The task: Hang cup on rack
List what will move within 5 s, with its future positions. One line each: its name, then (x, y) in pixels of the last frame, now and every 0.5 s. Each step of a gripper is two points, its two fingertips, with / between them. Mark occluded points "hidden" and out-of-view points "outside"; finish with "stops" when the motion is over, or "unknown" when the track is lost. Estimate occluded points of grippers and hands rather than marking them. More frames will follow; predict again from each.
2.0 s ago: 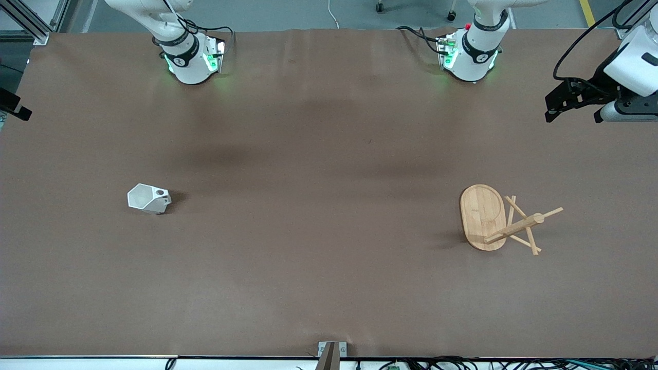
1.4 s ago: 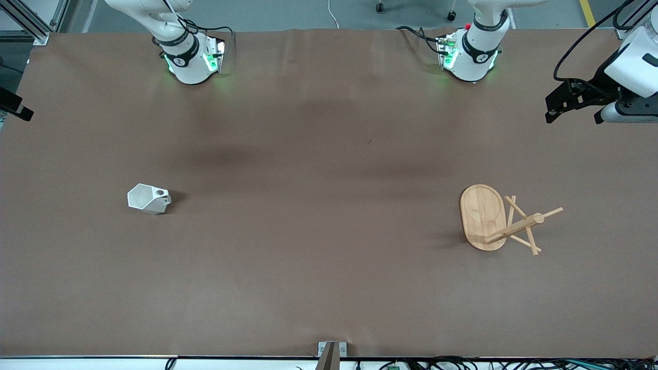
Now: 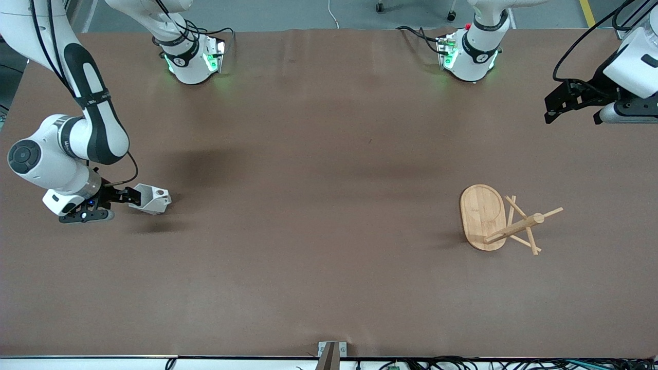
white faceted cup: (149, 198) (149, 199) (148, 202) (130, 201) (175, 192) (241, 172) (286, 152) (309, 141) (316, 138) (322, 136) (321, 134)
robot's left gripper: (548, 120)/(594, 120) (548, 120)/(593, 120) (547, 120)/(592, 120) (521, 116)/(566, 121) (437, 107)/(477, 122) (384, 86)/(423, 96) (361, 100)/(397, 93) (341, 85)/(379, 87) (333, 90)/(363, 117) (337, 112)/(353, 146) (330, 113)/(341, 148)
robot's right gripper: (109, 206)/(137, 203) (123, 206)/(136, 204) (131, 206)/(133, 205) (113, 203)/(114, 203) (159, 197)/(160, 197) (234, 177)/(235, 176) (286, 155)/(287, 154) (305, 145)/(305, 144) (315, 142)/(315, 141) (315, 141)/(315, 140) (315, 136)/(316, 135)

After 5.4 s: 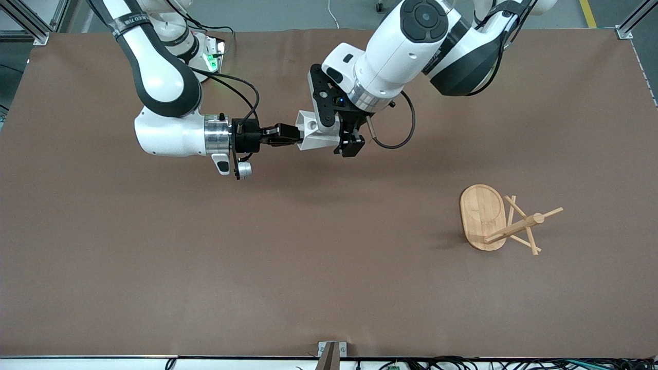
white faceted cup: (321, 132) (321, 132) (324, 135) (350, 149) (389, 167) (441, 182) (471, 189) (474, 189) (478, 191) (481, 193) (485, 196)
robot's left gripper: (330, 115)/(337, 150) (328, 119)/(334, 146) (331, 120)/(337, 147) (353, 130)/(362, 157) (400, 150)/(418, 174) (435, 155)/(462, 170) (467, 167)/(494, 178) (468, 167)/(493, 179) (475, 170)/(498, 182) (477, 172)/(501, 184) (481, 177)/(505, 189)
robot's right gripper: (315, 135)/(315, 135) (314, 136)/(315, 136) (315, 135)/(316, 134) (290, 144)/(297, 138) (184, 170)/(204, 174) (73, 164)/(102, 172) outside/(34, 126) stops

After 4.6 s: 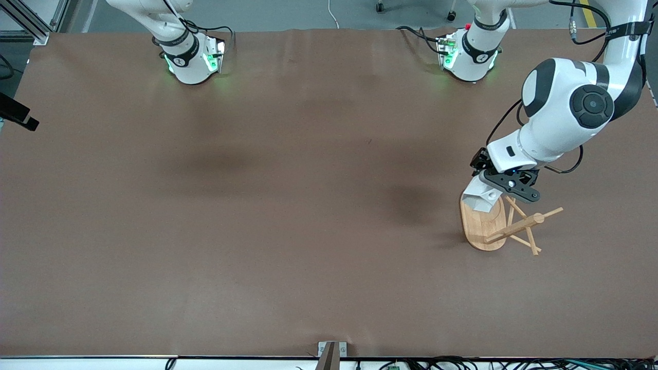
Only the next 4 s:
white faceted cup: (481, 193) (485, 197) (490, 200) (496, 207) (502, 218) stops
robot's left gripper: (477, 173)/(501, 185) (481, 178)/(505, 189) (483, 180)/(507, 190) (487, 186)/(511, 196) (495, 190)/(527, 202) (493, 169)/(529, 177) (543, 134)/(588, 138) (553, 110)/(599, 113) (552, 104)/(598, 107)

